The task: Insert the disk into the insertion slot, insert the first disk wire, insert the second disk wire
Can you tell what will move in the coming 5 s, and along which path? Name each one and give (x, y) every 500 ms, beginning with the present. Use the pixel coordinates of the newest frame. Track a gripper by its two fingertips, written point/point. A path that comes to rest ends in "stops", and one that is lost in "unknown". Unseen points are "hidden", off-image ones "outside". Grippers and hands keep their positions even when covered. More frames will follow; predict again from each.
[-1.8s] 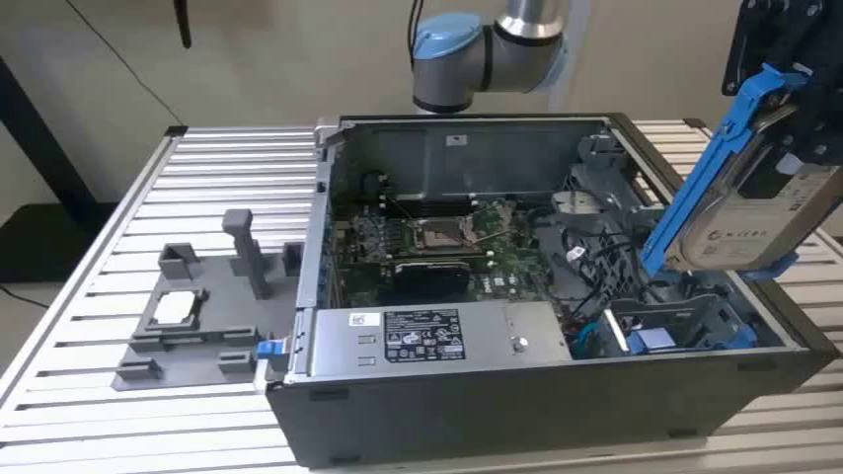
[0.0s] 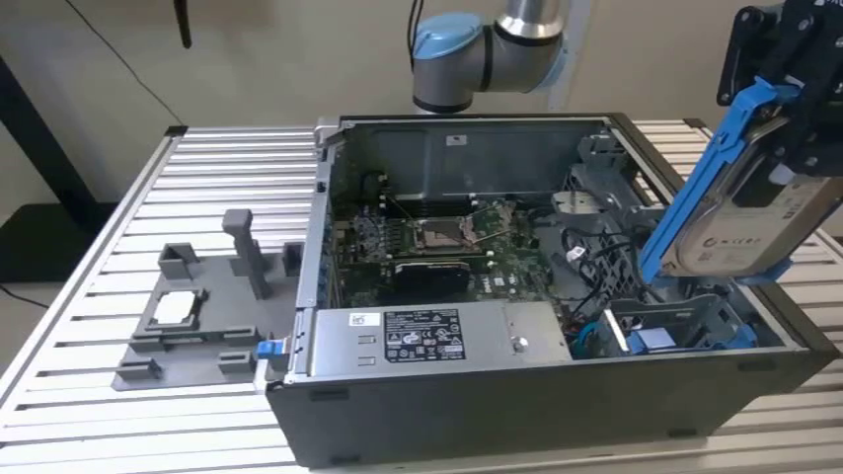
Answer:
hard disk in blue caddy: (760, 192) (752, 201) (743, 211) (735, 220) (728, 228) (723, 236) (717, 244) (713, 250) (706, 261) (701, 270) (695, 278)
gripper: (726, 182)/(746, 202) (719, 192)/(739, 212) (713, 201)/(732, 222) (706, 209)/(724, 230) (702, 214)/(719, 236) (698, 221)/(715, 243) (693, 229)/(709, 251) (687, 238)/(703, 259) (682, 246)/(698, 267) (677, 253)/(692, 274) (673, 261)/(687, 282)

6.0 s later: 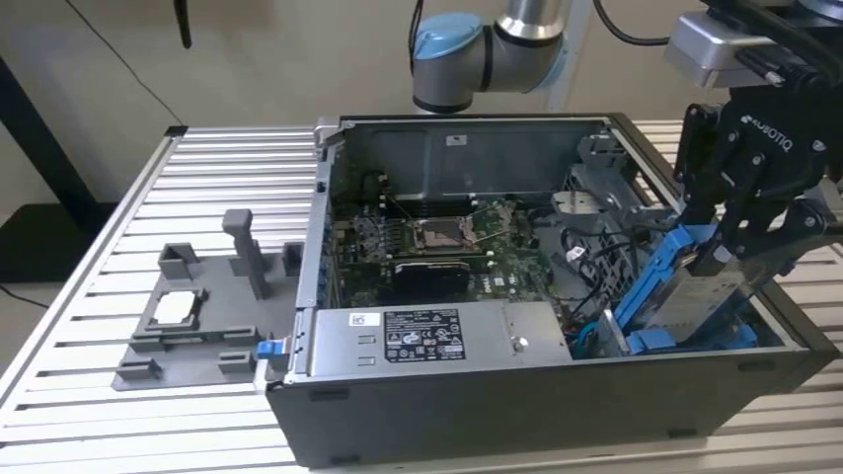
hard disk in blue caddy: (685, 295) (685, 296) (683, 295) (679, 301) (671, 317) (659, 343) (653, 354) stops
gripper: (679, 243)/(700, 271) (675, 246)/(695, 274) (668, 249)/(690, 281) (668, 255)/(682, 276) (665, 255)/(679, 277) (668, 243)/(687, 271) (679, 236)/(698, 265) (691, 233)/(711, 261) stops

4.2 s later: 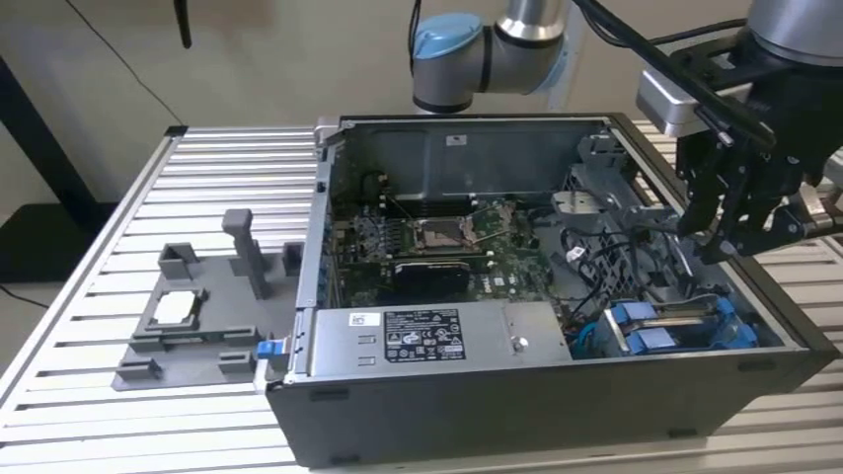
gripper: (690, 231)/(711, 259) (693, 233)/(714, 260) (698, 233)/(719, 260) (697, 231)/(717, 255) (704, 240)/(711, 248) (705, 248)/(712, 256) (704, 255)/(711, 263) (704, 261)/(711, 269) (706, 267)/(714, 275) stops

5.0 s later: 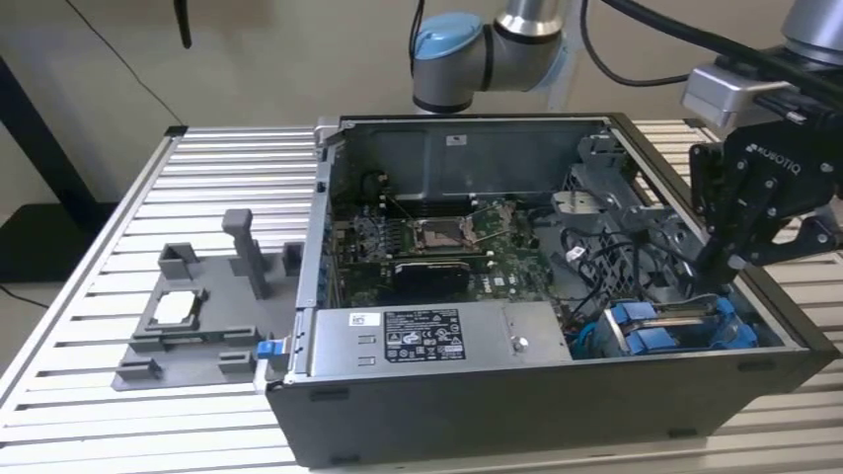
gripper: (707, 273)/(715, 280) (702, 268)/(709, 276) (703, 271)/(710, 278) (701, 275)/(708, 283) (698, 280)/(705, 288) (696, 286)/(702, 293) (695, 288)/(702, 296) stops

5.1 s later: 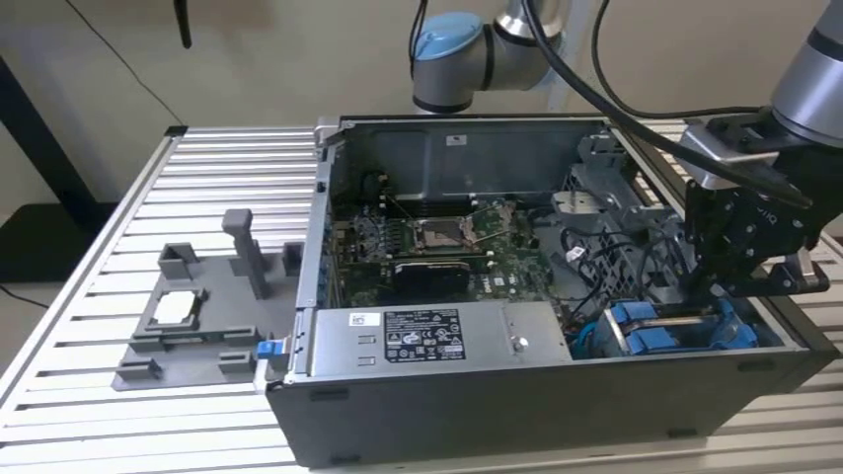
gripper: (693, 295)/(698, 302) (690, 297)/(697, 306) (694, 285)/(705, 300) (700, 277)/(711, 292) (705, 271)/(717, 285) (709, 266)/(721, 280) (711, 262)/(724, 276) (713, 260)/(725, 275) (713, 260)/(725, 274) (709, 255)/(721, 269) (699, 243)/(710, 256)

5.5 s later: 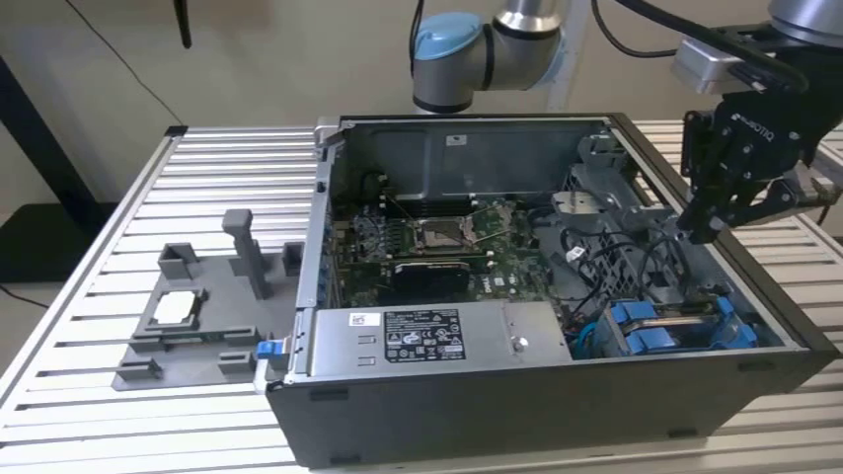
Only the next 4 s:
gripper: (688, 230)/(699, 242) (681, 220)/(691, 232) (685, 213)/(696, 225) (684, 208)/(695, 220) (672, 208)/(682, 220) (663, 209)/(673, 221) (661, 213)/(672, 225) (653, 216)/(664, 228) (643, 219)/(654, 230)

